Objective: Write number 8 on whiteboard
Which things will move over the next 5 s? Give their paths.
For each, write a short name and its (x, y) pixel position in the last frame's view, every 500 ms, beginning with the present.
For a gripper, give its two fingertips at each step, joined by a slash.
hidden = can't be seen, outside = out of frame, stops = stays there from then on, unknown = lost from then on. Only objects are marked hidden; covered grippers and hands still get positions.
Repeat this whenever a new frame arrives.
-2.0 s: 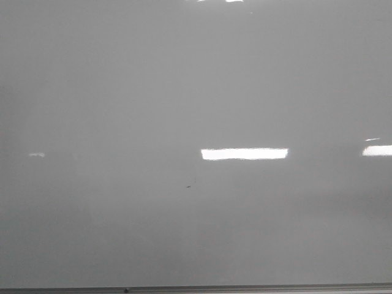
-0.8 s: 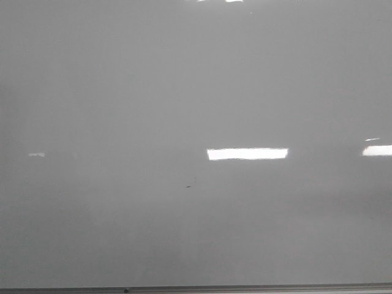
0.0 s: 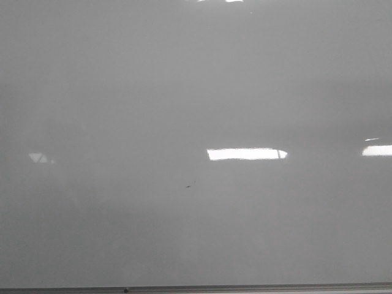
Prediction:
whiteboard marker with red taped attachment: hidden hidden hidden hidden hidden hidden hidden hidden (54, 58) (70, 66) (75, 68)
robot's left gripper: outside outside outside outside outside/(3, 168) outside outside (3, 123)/(11, 127) (77, 119)/(80, 133) (99, 135)/(101, 154) (99, 138)/(100, 157)
robot's right gripper: outside outside outside outside outside outside outside outside outside outside (46, 17)/(66, 11)

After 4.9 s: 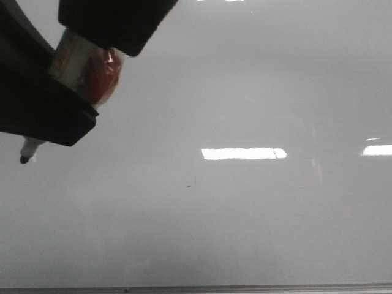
whiteboard marker with red taped attachment: (70, 66) (99, 75) (197, 77) (160, 52) (152, 87) (203, 131) (158, 161) (181, 117) (191, 53) (135, 41) (103, 1)
robot's left gripper: (99, 135)/(101, 154) (82, 74)/(91, 147) outside outside stops
robot's right gripper: (43, 17)/(66, 10) (79, 22)/(94, 16) (220, 45)/(231, 47) (174, 28)/(186, 34) (168, 72)/(178, 76) (221, 110)/(231, 112) (154, 144)/(166, 146) (194, 90)/(205, 94) (201, 26)/(211, 32) (139, 9)/(150, 16) outside

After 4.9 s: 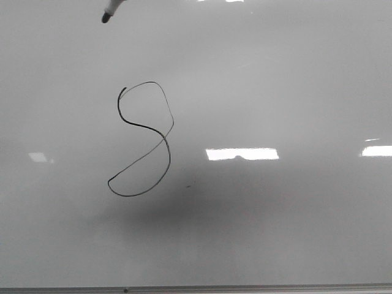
whiteboard marker with red taped attachment: (126, 0) (28, 3) hidden (31, 3) hidden hidden hidden hidden hidden hidden hidden
robot's left gripper: outside outside outside outside (13, 114)/(21, 120) outside outside outside outside outside outside

